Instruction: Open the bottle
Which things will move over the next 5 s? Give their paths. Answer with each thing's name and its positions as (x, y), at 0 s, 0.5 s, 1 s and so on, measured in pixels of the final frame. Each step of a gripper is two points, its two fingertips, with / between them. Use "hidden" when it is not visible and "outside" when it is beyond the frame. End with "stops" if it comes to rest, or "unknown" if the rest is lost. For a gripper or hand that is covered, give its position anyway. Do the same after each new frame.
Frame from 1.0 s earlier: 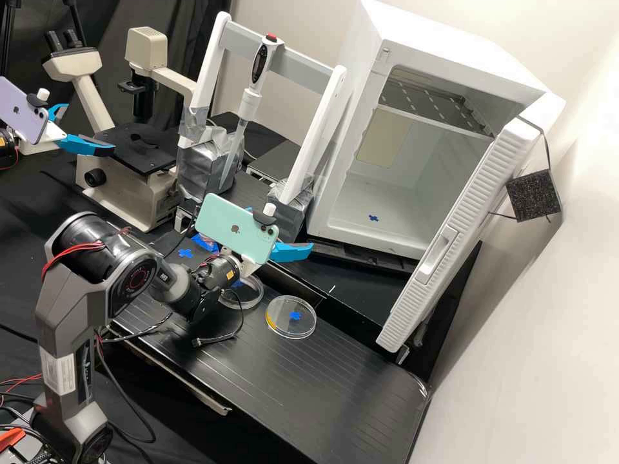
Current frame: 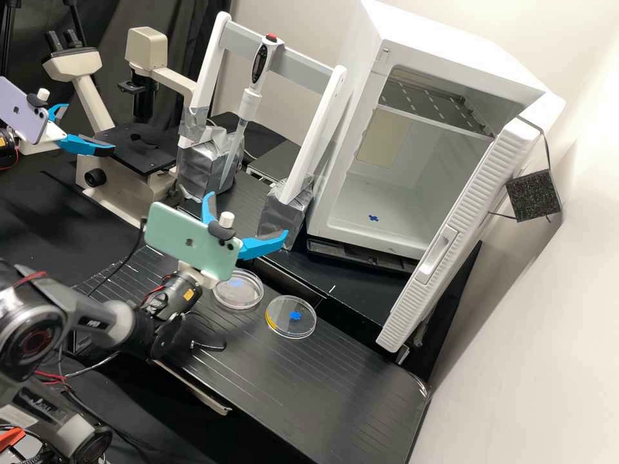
right gripper: (213, 193)/(287, 233) (197, 192)/(271, 227) (180, 191)/(255, 221) (173, 192)/(245, 218) (176, 195)/(243, 219) (181, 199)/(243, 220) (187, 202)/(243, 222) (197, 207)/(237, 220) (203, 207)/(233, 216) (207, 205)/(231, 212) (215, 202)/(236, 208)

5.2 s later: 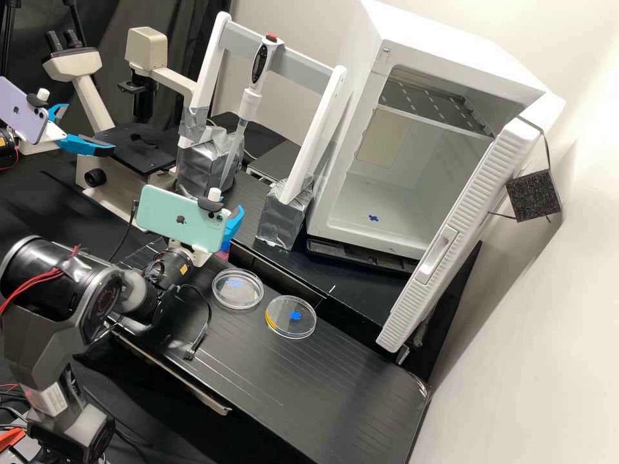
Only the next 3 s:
right gripper: (220, 200)/(240, 207) (217, 208)/(235, 218) (194, 214)/(214, 222) (189, 225)/(208, 232) (187, 226)/(211, 233) (180, 220)/(213, 228) (174, 214)/(215, 223)

